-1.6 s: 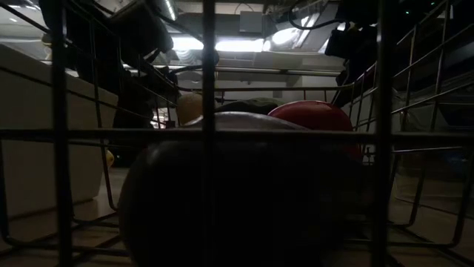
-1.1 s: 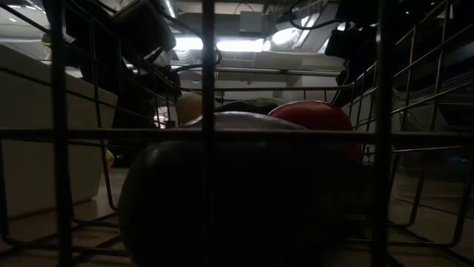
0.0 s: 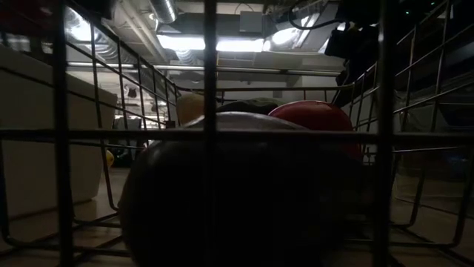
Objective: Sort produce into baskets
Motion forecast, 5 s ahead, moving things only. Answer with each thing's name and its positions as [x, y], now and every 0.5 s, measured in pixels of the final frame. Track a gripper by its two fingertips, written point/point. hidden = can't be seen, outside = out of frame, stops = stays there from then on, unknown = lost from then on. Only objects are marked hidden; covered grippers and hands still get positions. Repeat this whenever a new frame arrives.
robot's left gripper: [14, 26]/outside outside outside outside outside [70, 70]/[72, 20] [184, 46]/[192, 9] [251, 48]/[256, 26] [262, 77]/[268, 62] [232, 120]/[242, 111] [230, 144]/[241, 136]

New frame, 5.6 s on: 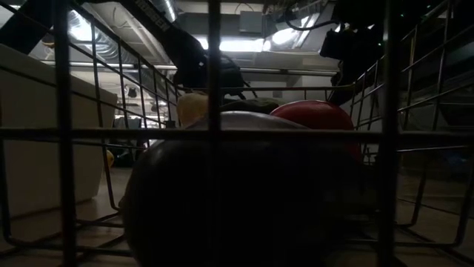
dark reddish-brown produce: hidden hidden hidden hidden hidden hidden [152, 88] [137, 59] [119, 22] hidden hidden
robot's left gripper: [218, 165]/[229, 160] [212, 169]/[223, 164] [210, 169]/[220, 166] [211, 169]/[220, 167] [212, 169]/[216, 168] [206, 161]/[211, 160] [165, 117]/[169, 112] [76, 64]/[75, 53] outside outside outside

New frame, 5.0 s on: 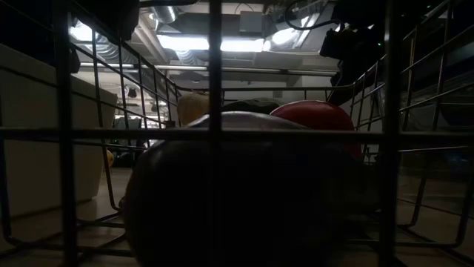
robot's left gripper: outside outside [66, 15]/outside [231, 51]/[241, 29] [258, 108]/[269, 95] [241, 146]/[257, 135] [240, 157]/[258, 147] [237, 174]/[255, 166] [240, 175]/[256, 168] [245, 171]/[253, 167] [248, 139]/[256, 133]

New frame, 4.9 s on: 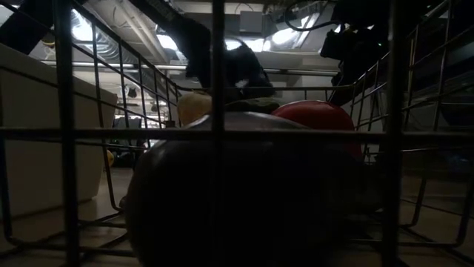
robot's left gripper: [248, 151]/[256, 146] [206, 86]/[212, 78] [83, 28]/[82, 10] outside outside outside outside outside outside outside outside
robot's right gripper: [327, 109]/[323, 113] [327, 109]/[323, 113] [327, 109]/[323, 113] [327, 109]/[323, 113] [322, 107]/[320, 109] [311, 93]/[314, 93] [311, 92]/[312, 92] [311, 92]/[311, 92] [312, 95]/[318, 89] [312, 96]/[322, 90] [313, 99]/[331, 102]

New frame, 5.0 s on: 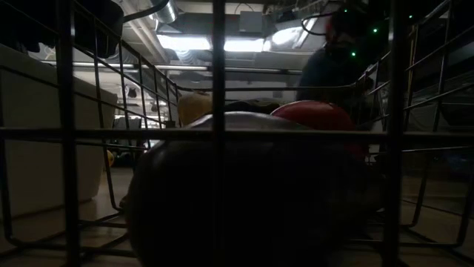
robot's left gripper: outside outside outside outside outside outside outside stops
robot's right gripper: [313, 99]/[331, 102] [305, 101]/[321, 109] [304, 129]/[321, 135] [307, 137]/[321, 142] [312, 140]/[320, 143] [313, 147]/[321, 149] [313, 147]/[322, 149] [316, 150]/[326, 151] [310, 155]/[320, 155] stops

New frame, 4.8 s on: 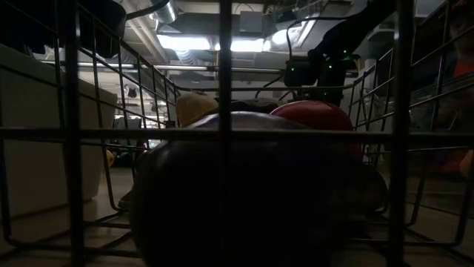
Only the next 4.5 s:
round orange-red fruit: hidden hidden hidden hidden [351, 84] [389, 69] [453, 45] [461, 140] [461, 164] [462, 165]
robot's left gripper: [1, 135]/outside [1, 135]/outside [3, 136]/outside [8, 136]/outside [13, 136]/outside [16, 137]/outside stops
robot's right gripper: [311, 155]/[318, 156] [309, 155]/[315, 156] [318, 145]/[321, 147] [326, 130]/[325, 134] [350, 86]/[346, 100] [426, 34]/[399, 69] outside outside outside outside

